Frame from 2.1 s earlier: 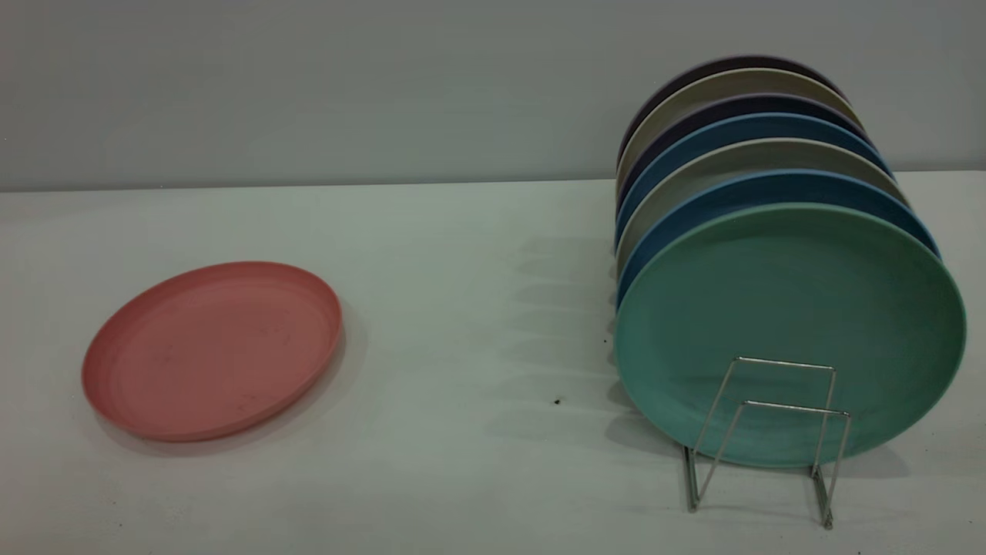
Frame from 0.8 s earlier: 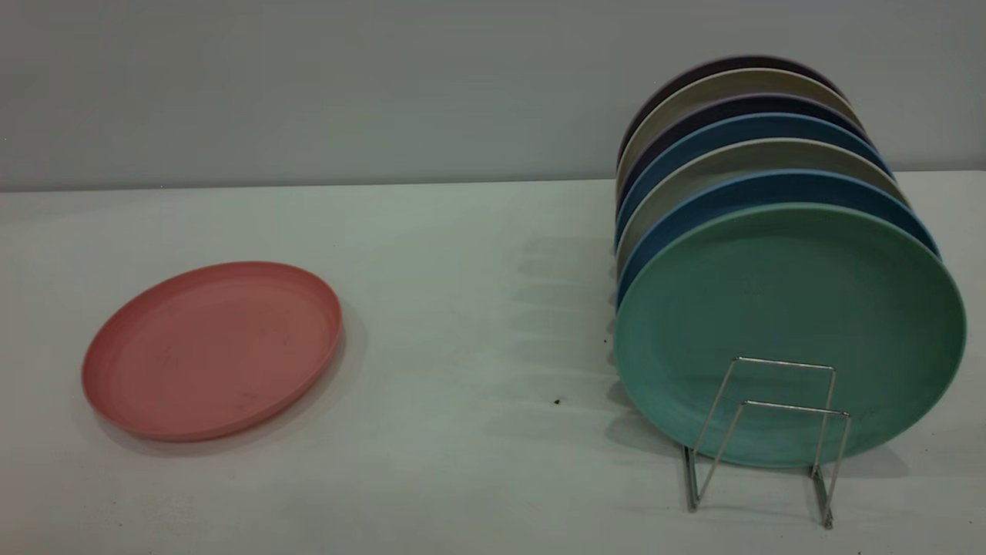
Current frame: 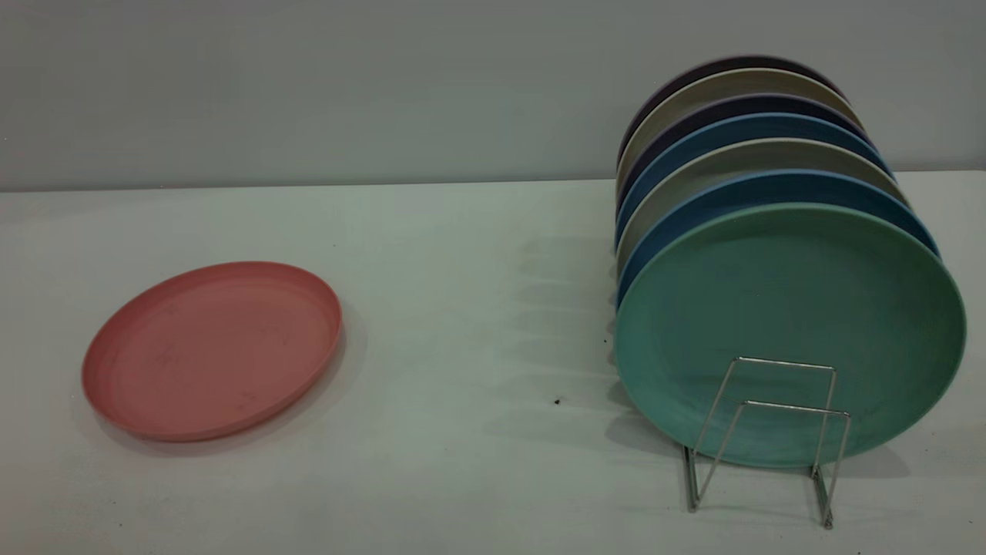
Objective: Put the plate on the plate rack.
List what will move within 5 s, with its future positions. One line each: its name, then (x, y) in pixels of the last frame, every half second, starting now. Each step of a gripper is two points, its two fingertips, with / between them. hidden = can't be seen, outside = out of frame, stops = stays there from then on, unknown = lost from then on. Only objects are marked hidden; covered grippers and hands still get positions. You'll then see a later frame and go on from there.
robot's left gripper: outside outside outside outside outside outside outside/(57, 338) (29, 363)/(84, 357) (75, 372)/(121, 365) (93, 383)/(127, 378) (114, 358)/(123, 357)

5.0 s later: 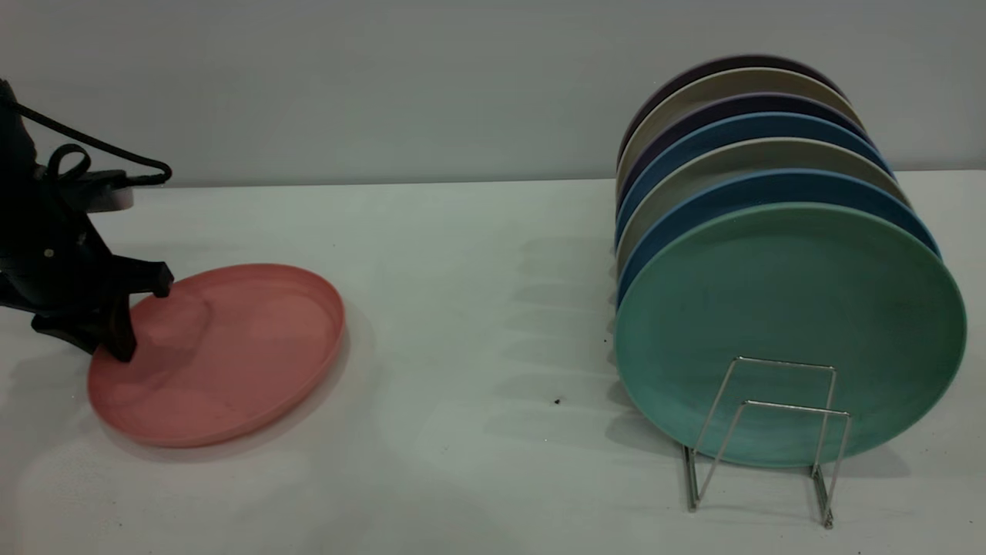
pink plate: (216, 355) (227, 343) (267, 344) (313, 349) (362, 372) (412, 399) (445, 401) (461, 387) (462, 385) (462, 398) (486, 400)
robot's left gripper: (114, 358)/(123, 357) (132, 288)/(136, 289) (208, 242)/(210, 244) (259, 214)/(260, 216) (353, 234)/(354, 236) (395, 247)/(395, 249) (427, 253)/(427, 256) (448, 211)/(448, 214) (435, 221)/(435, 224) (400, 235)/(404, 284) (225, 186)/(269, 235)
robot's right gripper: outside outside (901, 201)/(917, 196) (821, 180)/(835, 176) (630, 278)/(649, 263) (584, 350)/(615, 326) (583, 330)/(619, 306) (577, 362)/(615, 342) (574, 353)/(582, 349) (570, 361)/(577, 357) (589, 368)/(595, 363)

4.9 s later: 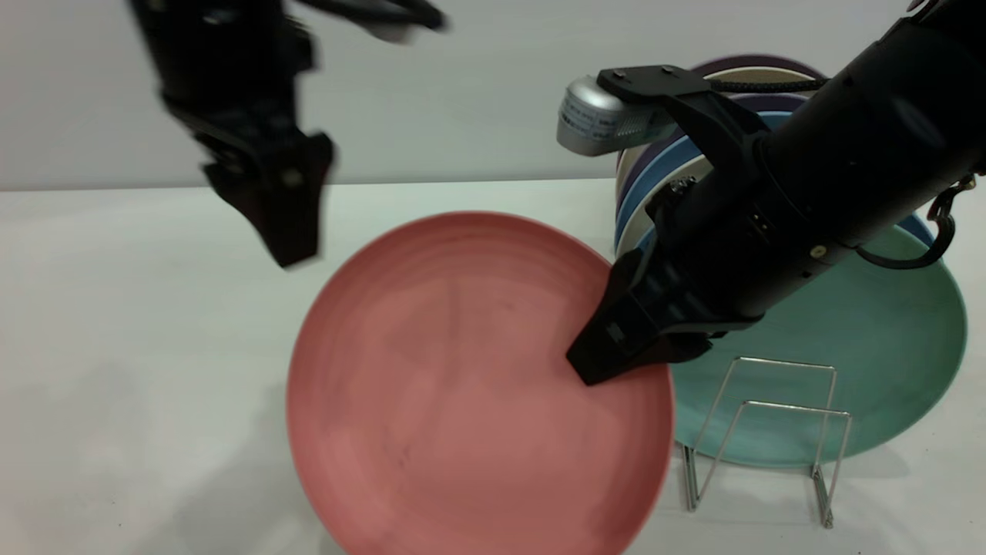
pink plate: (481, 399) (514, 404) (593, 385) (727, 358) (811, 320) (840, 274) (829, 235) (823, 198) (814, 209) (808, 225) (813, 234)
robot's left gripper: (252, 196)/(292, 252) (112, 155)/(167, 172) (13, 154)/(81, 157) (14, 136)/(82, 137) (15, 138)/(83, 138) (15, 185)/(83, 186) stops
robot's right gripper: (585, 365)/(591, 361) (608, 373)/(614, 367) (673, 331)/(679, 324) (828, 293)/(832, 283) (922, 229)/(925, 217) (931, 171)/(932, 156) (908, 93)/(909, 75) (918, 78)/(919, 60) (897, 93)/(897, 77) (876, 106)/(878, 91) (884, 130)/(886, 116)

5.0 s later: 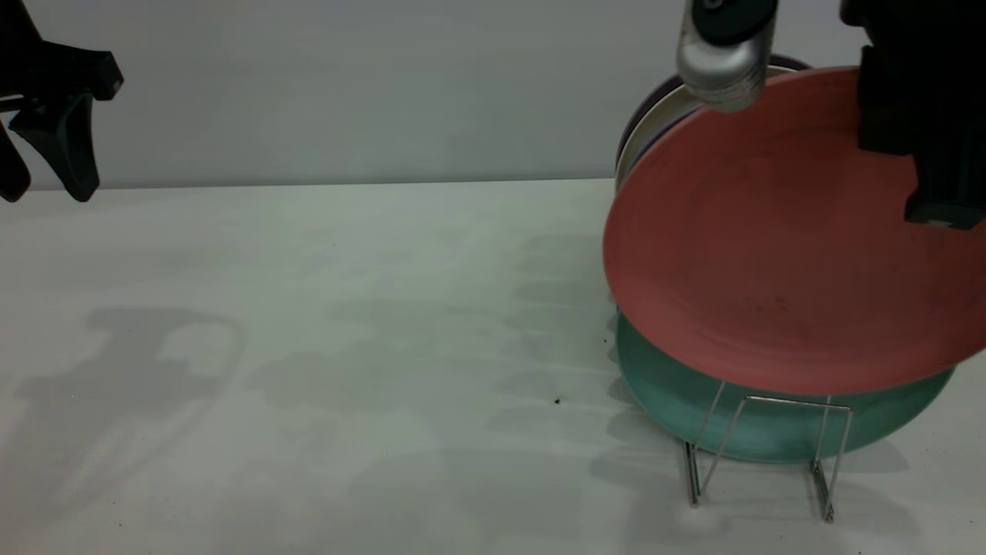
pink plate: (813, 230) (807, 284) (800, 326) (793, 356) (786, 387) stops
robot's left gripper: (16, 186)/(84, 187) (22, 185)/(90, 184) (23, 184)/(90, 184) (24, 183)/(91, 183) (24, 183)/(91, 182) (12, 173)/(79, 175) outside outside outside outside outside
robot's right gripper: (880, 128)/(881, 114) (879, 174)/(881, 160) (856, 257)/(857, 243) (839, 288)/(844, 261) (832, 307)/(849, 249) (886, 194)/(921, 135) outside outside outside outside outside

